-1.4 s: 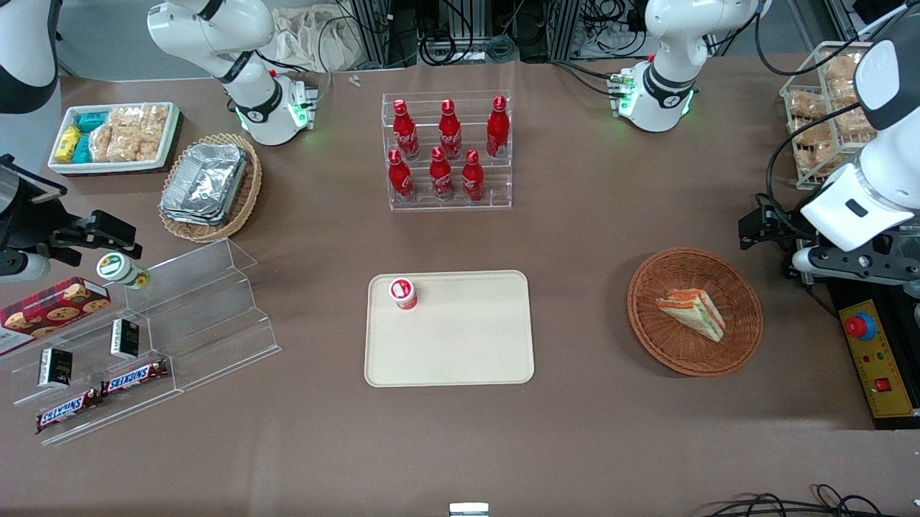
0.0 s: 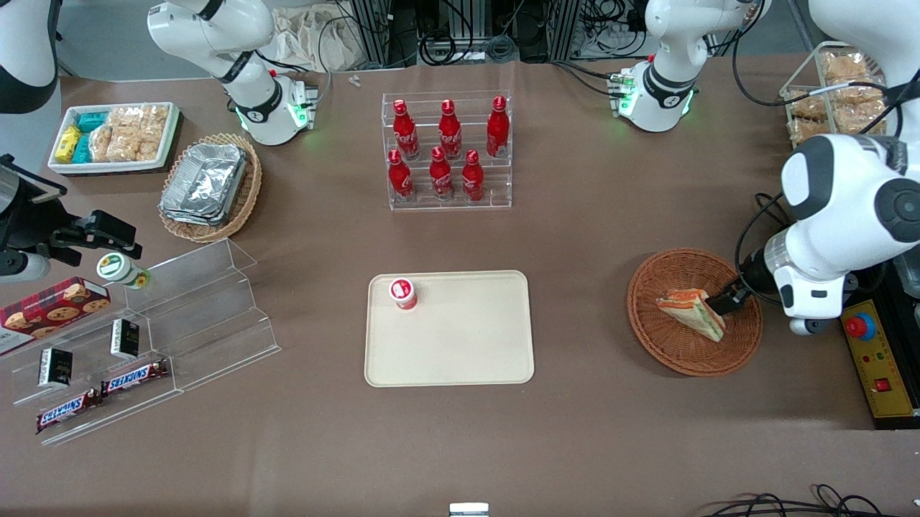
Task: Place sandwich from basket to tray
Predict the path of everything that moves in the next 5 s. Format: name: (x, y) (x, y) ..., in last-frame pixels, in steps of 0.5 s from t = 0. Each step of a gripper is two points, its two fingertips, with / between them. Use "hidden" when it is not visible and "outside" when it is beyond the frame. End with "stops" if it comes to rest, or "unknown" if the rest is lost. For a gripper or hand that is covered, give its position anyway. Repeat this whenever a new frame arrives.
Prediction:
wrapped triangular sandwich: (694, 312) (694, 312) (694, 312) (694, 312) (696, 311) (704, 310) (713, 309) hidden hidden hidden hidden
gripper: (712, 307)/(740, 276) (707, 317)/(725, 282) (702, 323)/(718, 288) (697, 324)/(713, 289) (690, 323)/(706, 290) (692, 318)/(698, 304) (713, 319)/(715, 312) (713, 302)/(718, 294) (612, 272)/(619, 268) (534, 290)/(540, 289) (509, 304)/(515, 304)

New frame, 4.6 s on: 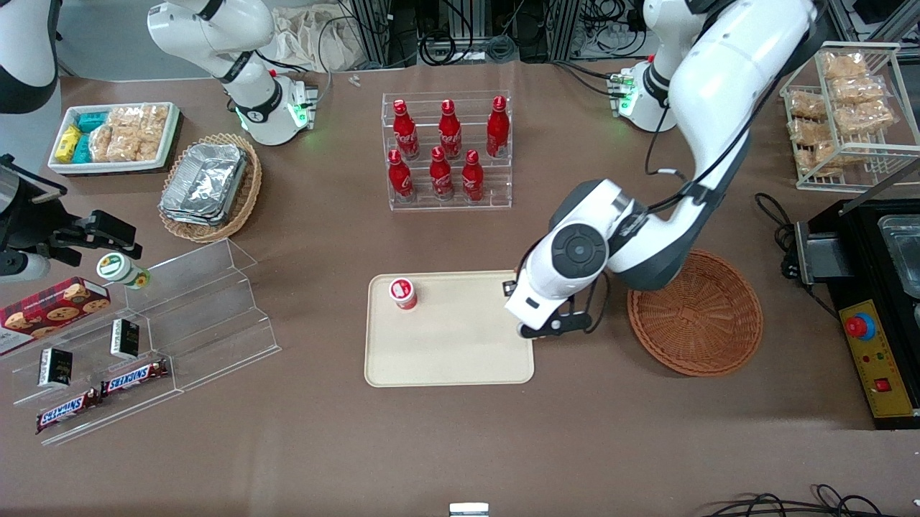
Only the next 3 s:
gripper: (526, 294)/(532, 293) (509, 307)/(515, 306) (506, 311)/(516, 310) (496, 318)/(532, 313) (538, 324)/(581, 313) (613, 304)/(662, 295) (697, 267)/(747, 265)

